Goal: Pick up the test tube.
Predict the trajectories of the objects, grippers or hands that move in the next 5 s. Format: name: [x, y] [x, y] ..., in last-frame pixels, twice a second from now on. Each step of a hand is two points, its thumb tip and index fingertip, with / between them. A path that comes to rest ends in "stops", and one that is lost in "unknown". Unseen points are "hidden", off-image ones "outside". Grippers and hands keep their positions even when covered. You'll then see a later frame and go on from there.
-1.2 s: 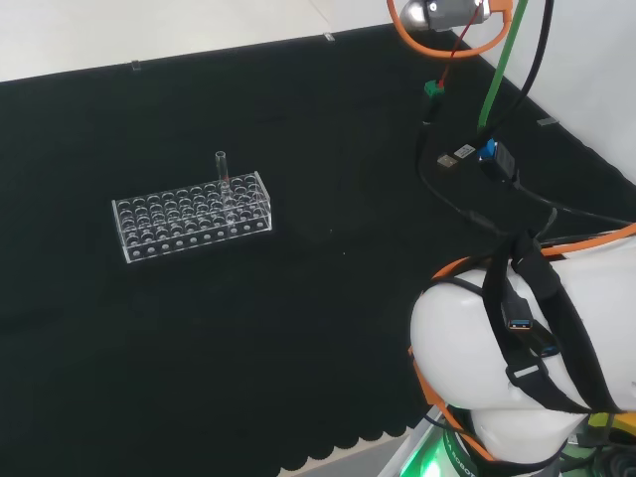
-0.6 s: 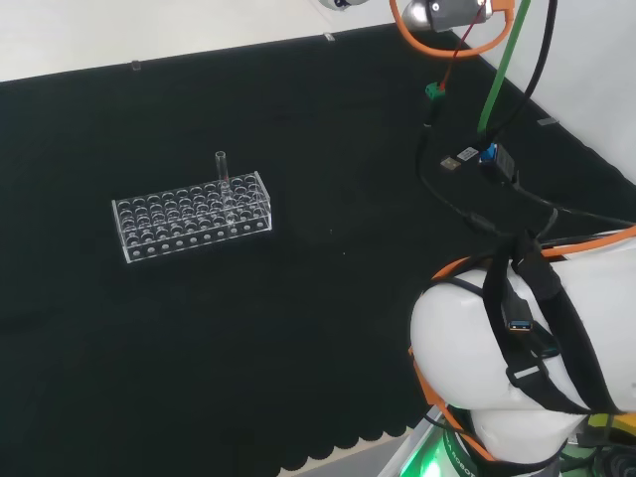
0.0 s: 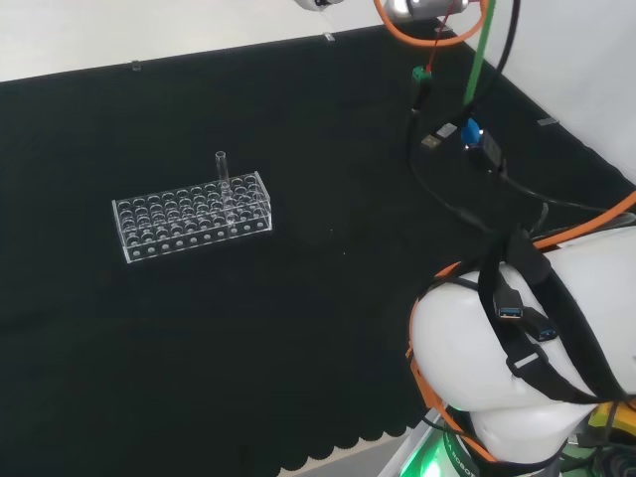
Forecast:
five-fingered robot hand: [303, 4]/[298, 0] [281, 12]/[278, 0] [260, 21]/[258, 0] [240, 35]/[238, 5] [224, 59]/[221, 19] [213, 88]/[207, 49] [209, 118]/[202, 81] [211, 142]/[202, 106] [216, 163]/[205, 128] [219, 171]/[207, 138] [222, 178]/[210, 147]

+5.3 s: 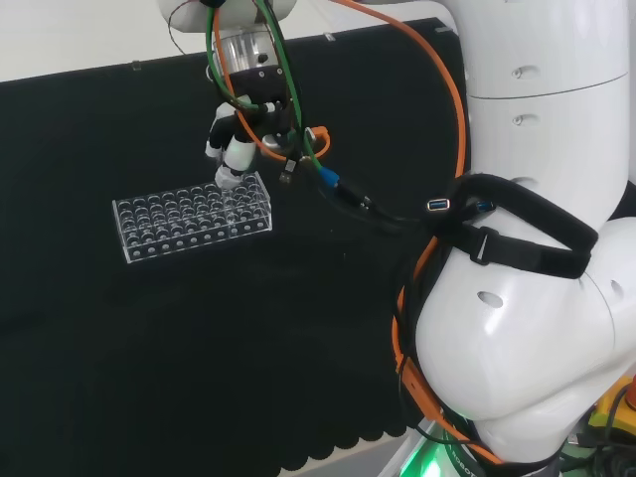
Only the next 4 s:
clear glass test tube: [227, 192] [227, 192] [226, 192] [225, 191] [225, 189] [223, 184] [221, 172] [221, 150] [221, 123]
five-fingered robot hand: [224, 183]/[212, 153] [221, 178]/[214, 160] [220, 179]/[213, 163] [221, 178]/[212, 163] [221, 174]/[211, 160] [220, 168]/[208, 154] [219, 157]/[207, 143] [220, 140]/[207, 125] [221, 119]/[207, 104]

